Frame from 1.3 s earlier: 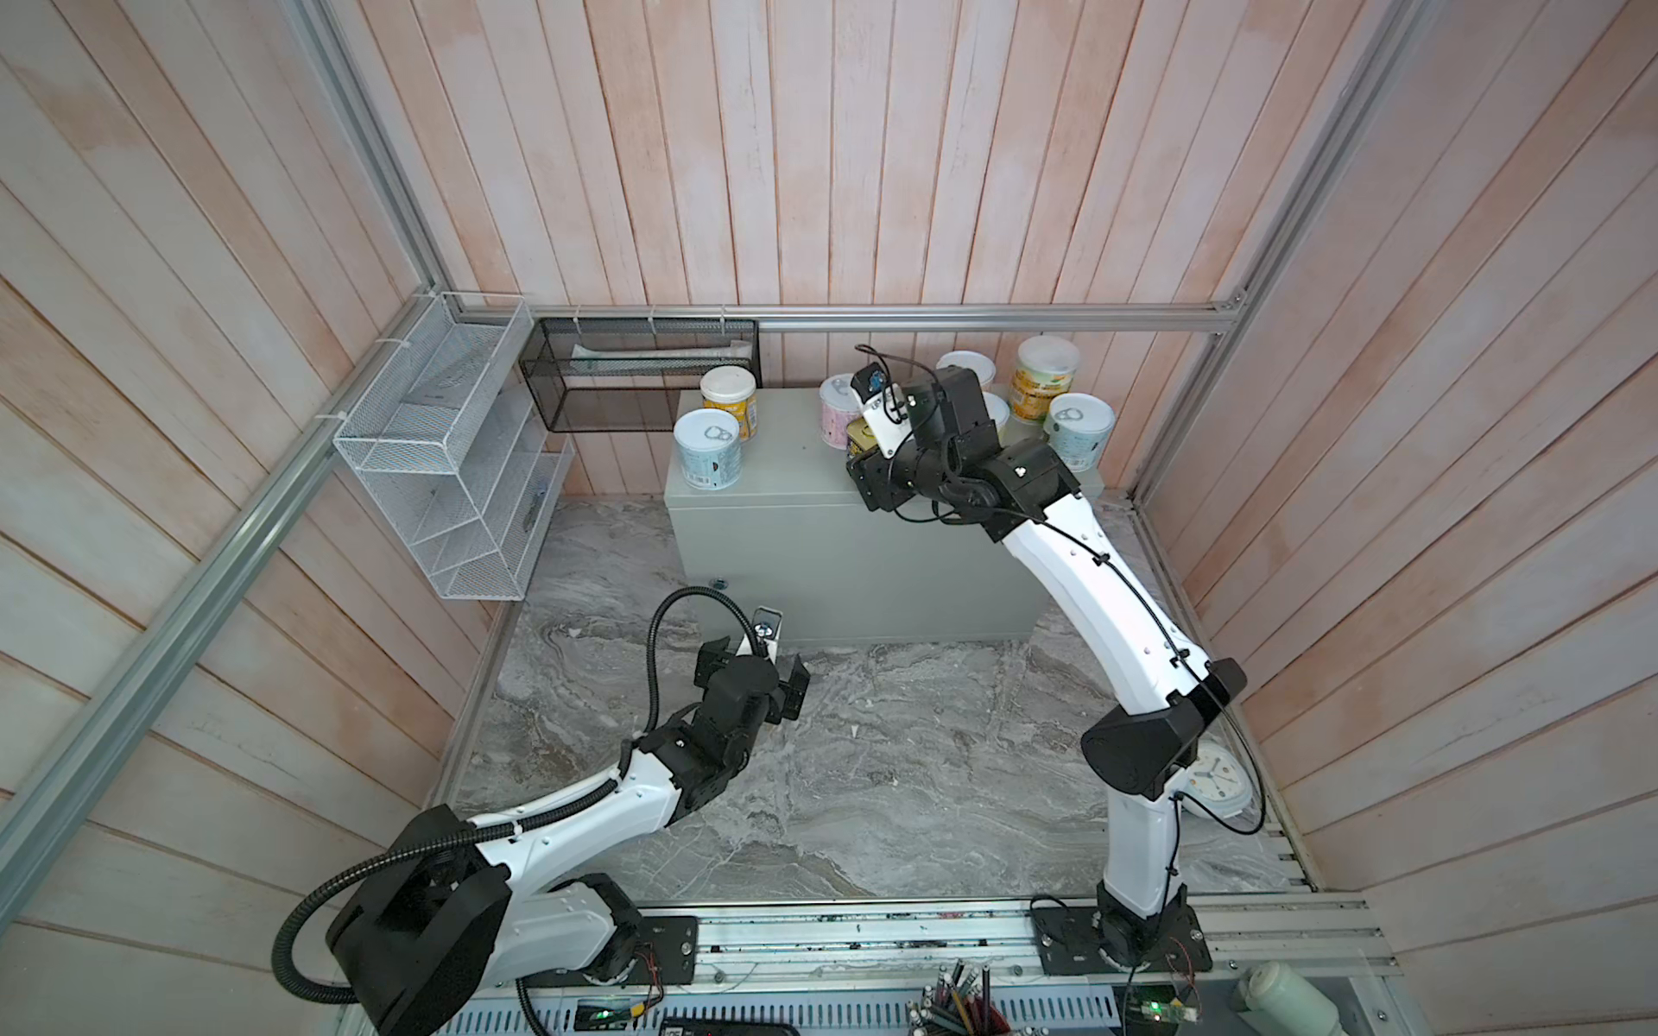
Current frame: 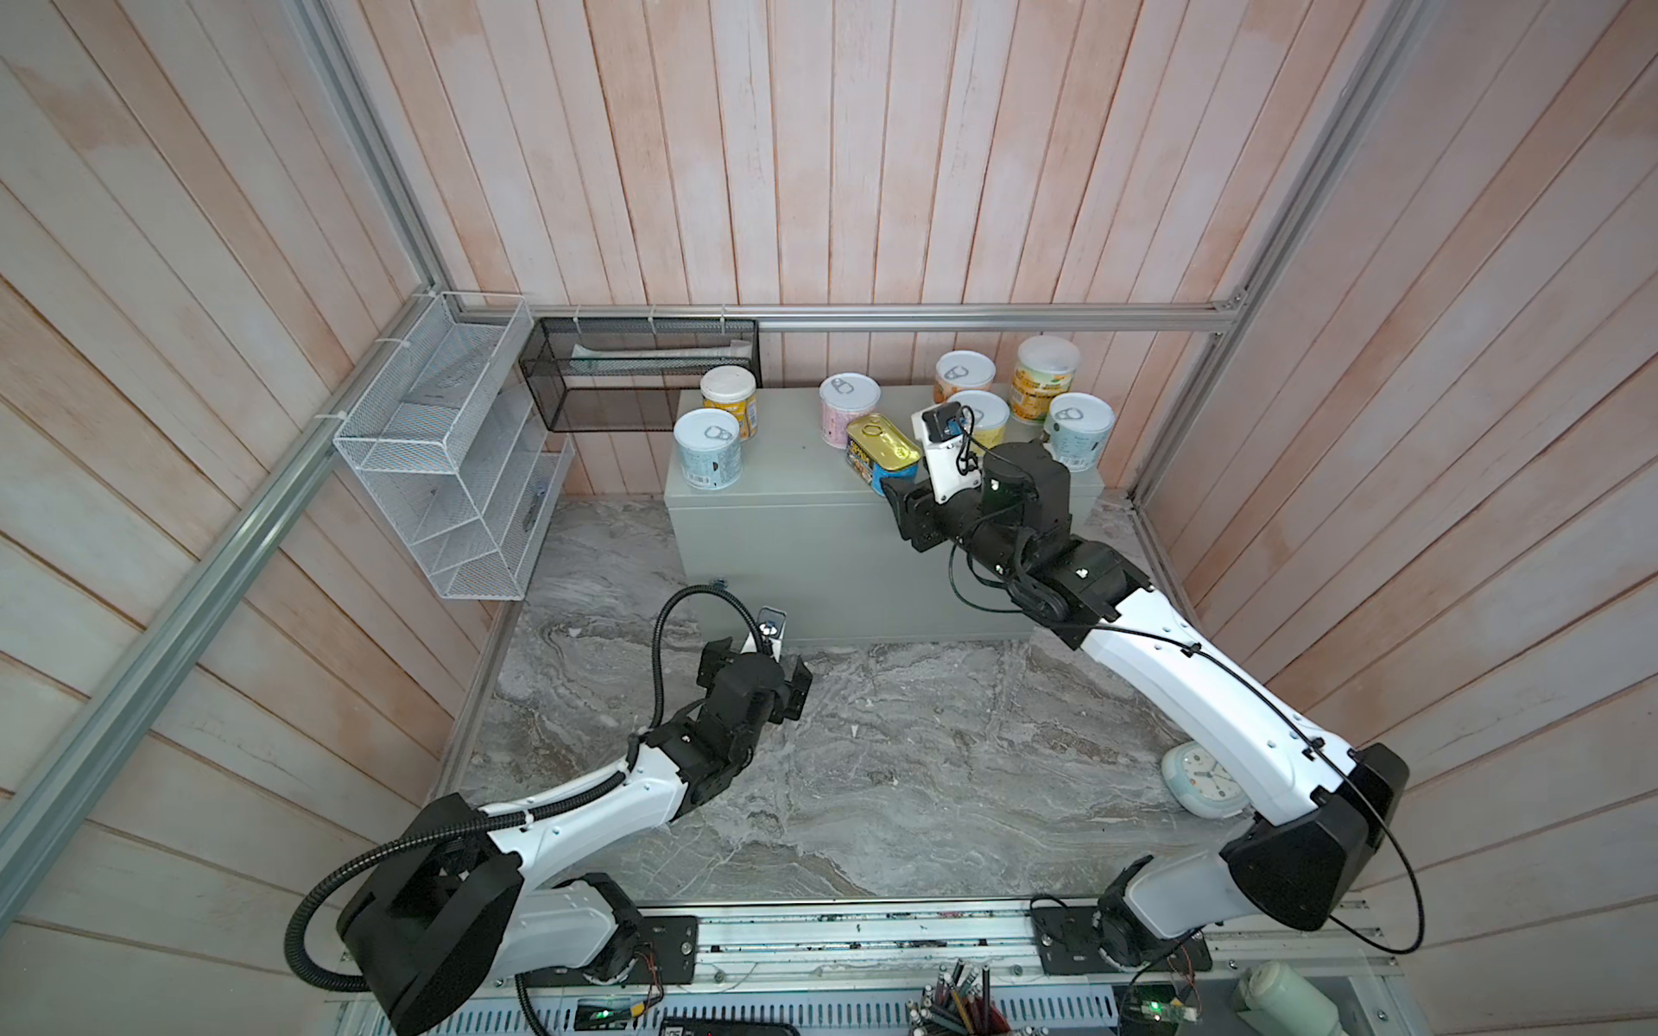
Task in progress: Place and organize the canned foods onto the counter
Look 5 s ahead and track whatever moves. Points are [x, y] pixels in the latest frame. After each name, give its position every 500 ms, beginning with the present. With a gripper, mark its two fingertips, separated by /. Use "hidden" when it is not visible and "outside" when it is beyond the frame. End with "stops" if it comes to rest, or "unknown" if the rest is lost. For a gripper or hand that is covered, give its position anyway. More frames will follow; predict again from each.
robot's left gripper: [733, 642]/[797, 662] [733, 642]/[797, 663] [734, 641]/[798, 662] [736, 642]/[799, 663] [735, 641]/[799, 662] [695, 627]/[767, 638] [628, 621]/[702, 615] [558, 634]/[627, 613] [595, 628]/[659, 617] [609, 627]/[672, 621] [618, 628]/[681, 628]
robot's right gripper: [882, 483]/[920, 465] [875, 479]/[907, 463] [878, 464]/[909, 449] [869, 467]/[923, 440] [913, 483]/[977, 454] [978, 550]/[1047, 530] [1081, 594]/[1151, 608] [1112, 628]/[1175, 655] [1115, 625]/[1175, 653] [1105, 610]/[1166, 635] [1083, 615]/[1147, 632]

